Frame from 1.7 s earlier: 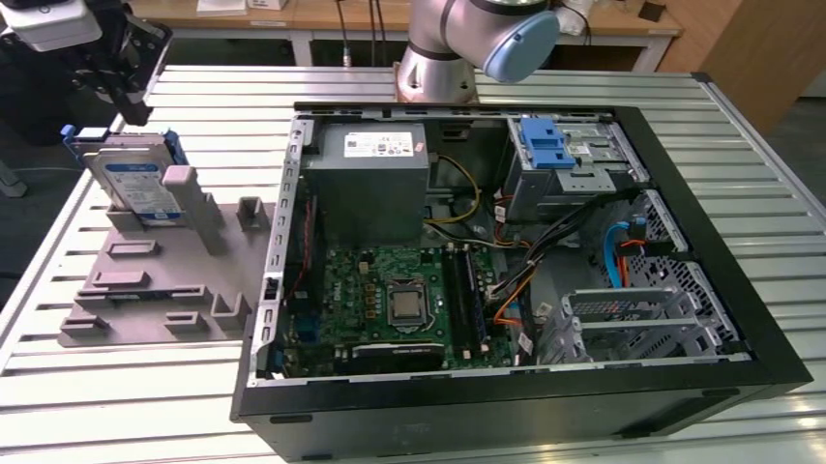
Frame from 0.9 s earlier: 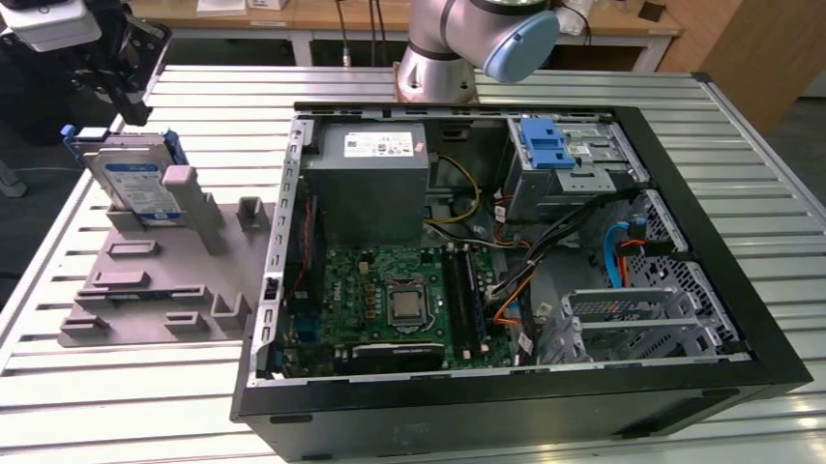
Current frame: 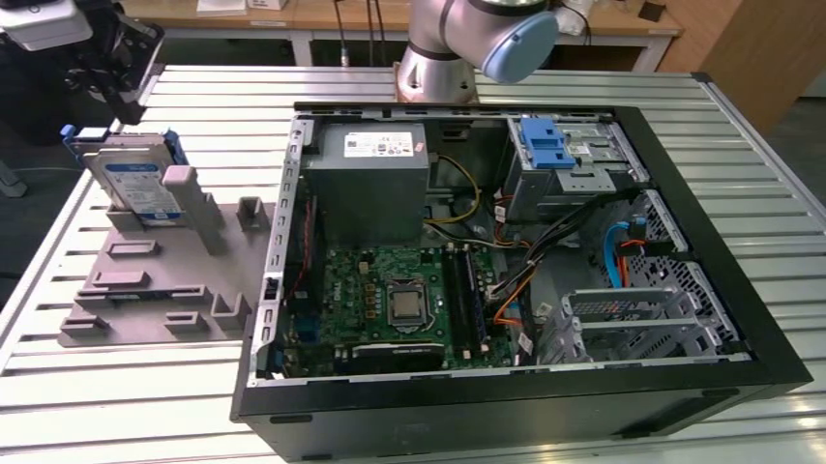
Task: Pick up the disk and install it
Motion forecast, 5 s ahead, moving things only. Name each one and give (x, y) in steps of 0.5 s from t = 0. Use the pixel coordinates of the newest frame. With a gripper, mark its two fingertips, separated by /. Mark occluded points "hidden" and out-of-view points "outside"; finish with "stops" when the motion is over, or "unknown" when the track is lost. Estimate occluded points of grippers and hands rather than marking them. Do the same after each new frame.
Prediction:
gripper: (138, 118)/(137, 118) (129, 117)/(128, 117) (121, 118)/(120, 118) (103, 119)/(102, 119) (84, 119)/(83, 119) stops

